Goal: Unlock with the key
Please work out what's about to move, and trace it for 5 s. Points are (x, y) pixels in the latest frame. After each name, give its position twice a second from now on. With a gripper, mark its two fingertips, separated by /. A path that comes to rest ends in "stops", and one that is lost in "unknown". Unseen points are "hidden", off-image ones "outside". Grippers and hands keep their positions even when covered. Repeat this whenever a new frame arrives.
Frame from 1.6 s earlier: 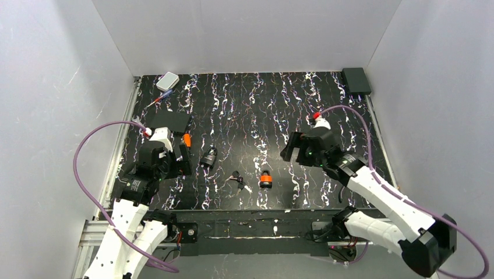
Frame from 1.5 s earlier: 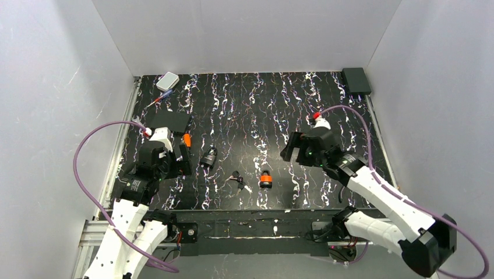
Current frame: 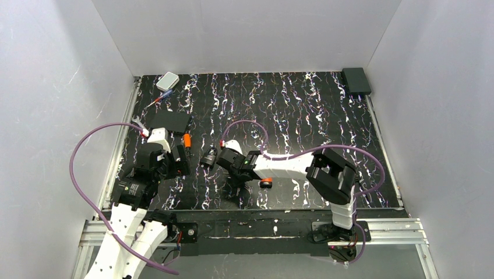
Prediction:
robot's left gripper: (167, 163)/(189, 162) (170, 163)/(191, 162) (206, 159)/(216, 156) (244, 160)/(253, 160) (257, 156)/(264, 156) (263, 156)/(269, 156) (269, 155)/(272, 155) (272, 155)/(272, 155) (273, 156)/(273, 156) (269, 154)/(269, 154) (255, 160)/(255, 160)
robot's right gripper: (236, 181)/(241, 178) (243, 183)/(248, 180) (249, 172)/(255, 171) (265, 164)/(271, 164) (272, 163)/(278, 164) (272, 164)/(278, 164) (273, 165)/(279, 165) (274, 165)/(280, 165) (275, 165)/(281, 166) (269, 166)/(287, 160) (263, 178)/(278, 161)

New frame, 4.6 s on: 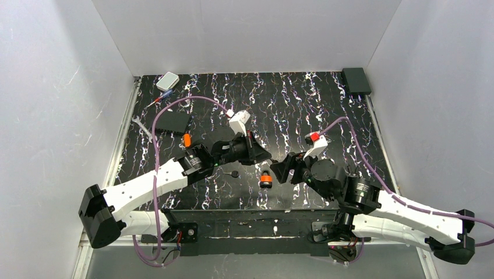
black-headed keys on ring: (273, 162) (265, 167) (259, 169) (257, 168) (257, 168) (256, 169) (255, 169) (256, 168) (257, 170) (267, 170) (274, 172)
robot's left gripper: (271, 154)/(271, 154) (258, 158)/(258, 158) (249, 161)/(249, 161) (248, 160)/(248, 160) (247, 161)/(247, 161) (247, 161)/(247, 161) (246, 162)/(247, 161) (233, 165)/(244, 152) (229, 167)/(241, 156) (233, 170)/(247, 162) (245, 167)/(257, 161)
robot's right gripper: (271, 165)/(287, 161) (264, 174)/(281, 160) (258, 174)/(268, 158) (254, 175)/(261, 162) (254, 172)/(257, 165) (253, 169)/(256, 163) (253, 168)/(253, 168) (257, 167)/(258, 167) (260, 173)/(260, 173) (272, 170)/(272, 170) (276, 170)/(277, 170)

